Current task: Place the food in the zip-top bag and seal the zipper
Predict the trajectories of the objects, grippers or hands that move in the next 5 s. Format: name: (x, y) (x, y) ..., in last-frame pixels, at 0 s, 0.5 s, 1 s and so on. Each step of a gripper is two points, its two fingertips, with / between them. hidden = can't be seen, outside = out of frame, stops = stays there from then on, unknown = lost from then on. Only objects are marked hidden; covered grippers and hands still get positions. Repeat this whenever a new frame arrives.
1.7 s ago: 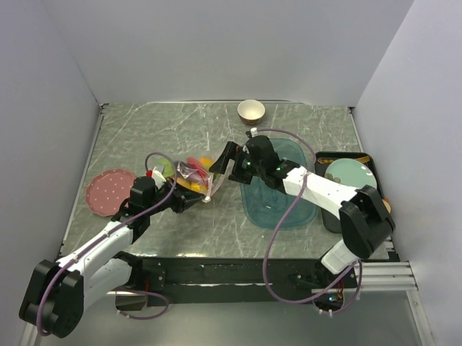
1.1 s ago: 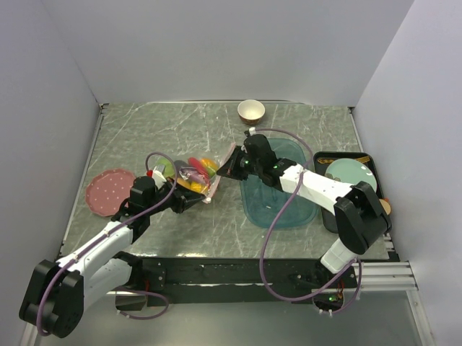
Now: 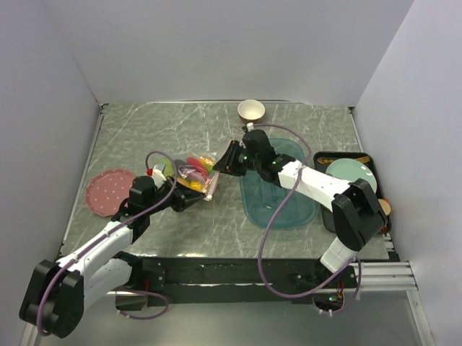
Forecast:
robot's right gripper: (214, 167)/(218, 169) (222, 173)/(234, 181) (208, 193)/(216, 197) (209, 195)/(211, 196) (207, 194)/(210, 196) (208, 194)/(209, 195) (207, 195)/(208, 195) (207, 192)/(208, 193) (208, 190)/(209, 191) (210, 187)/(211, 188) (212, 185)/(213, 185)

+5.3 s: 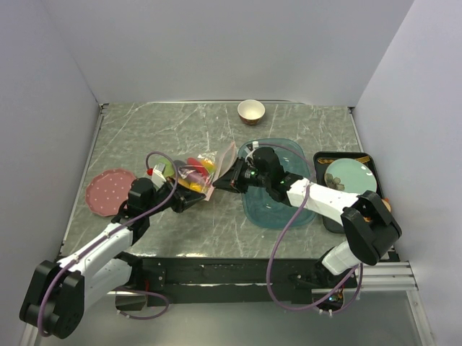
robot's left gripper: (204, 195)/(204, 195) (204, 196)/(204, 196) (204, 196)/(204, 196) (203, 197)/(203, 197) (203, 197)/(203, 197) (201, 198)/(201, 198) (199, 198)/(199, 198) (197, 197)/(197, 197) (196, 196)/(196, 196) (194, 198)/(194, 198) (193, 199)/(193, 199)
robot's right gripper: (214, 183)/(215, 184) (216, 182)/(217, 183) (217, 181)/(218, 181) (219, 178)/(220, 178) (224, 174)/(225, 174) (227, 171)/(228, 172) (230, 168)/(230, 169) (231, 164)/(232, 165) (234, 160)/(235, 161) (236, 155)/(237, 156) (242, 152)/(242, 153)

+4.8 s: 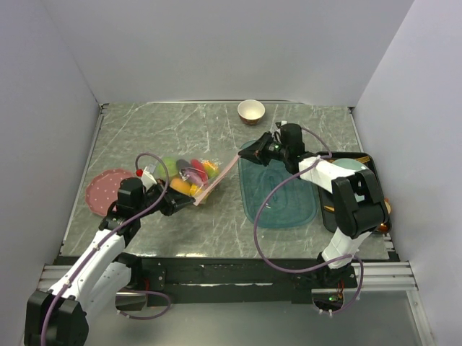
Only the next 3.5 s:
clear zip-top bag of toy food: (192, 177) (193, 177) (204, 177) stops
robot's left gripper: (193, 199)/(193, 199) (193, 198)/(193, 198) (193, 200)/(193, 200) (193, 194)/(194, 193) (194, 194)/(197, 191) (195, 192)/(198, 189) (185, 180)/(198, 172) (156, 141)/(179, 134)
robot's right gripper: (240, 153)/(241, 154) (242, 151)/(243, 152) (246, 141)/(256, 153) (253, 146)/(265, 157) (249, 151)/(255, 157) (247, 162)/(253, 169) (260, 167)/(270, 175) (296, 172)/(318, 183)

